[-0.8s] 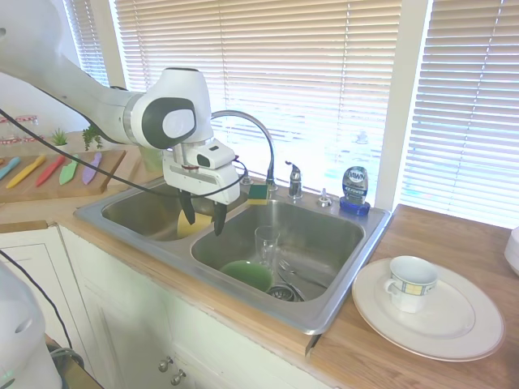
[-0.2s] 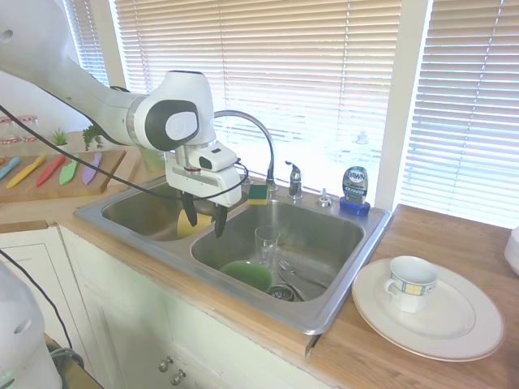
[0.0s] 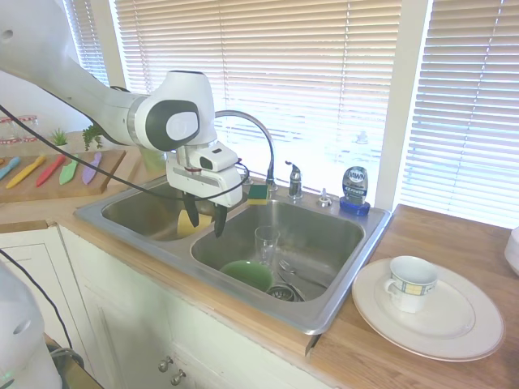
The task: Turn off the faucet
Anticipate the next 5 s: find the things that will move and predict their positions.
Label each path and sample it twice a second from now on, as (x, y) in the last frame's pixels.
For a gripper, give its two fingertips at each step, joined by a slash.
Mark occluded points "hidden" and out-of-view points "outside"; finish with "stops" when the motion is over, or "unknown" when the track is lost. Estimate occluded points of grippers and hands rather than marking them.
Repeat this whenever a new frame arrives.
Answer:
gripper: (221, 231)/(198, 221) (217, 229)/(204, 223) (232, 200)/(227, 198) (262, 165)/(262, 165) (282, 151)/(282, 151) (286, 156)/(286, 156) (287, 160)/(287, 160) (285, 163)/(285, 163) (280, 166)/(280, 166) (251, 196)/(251, 196) (221, 228)/(221, 228)

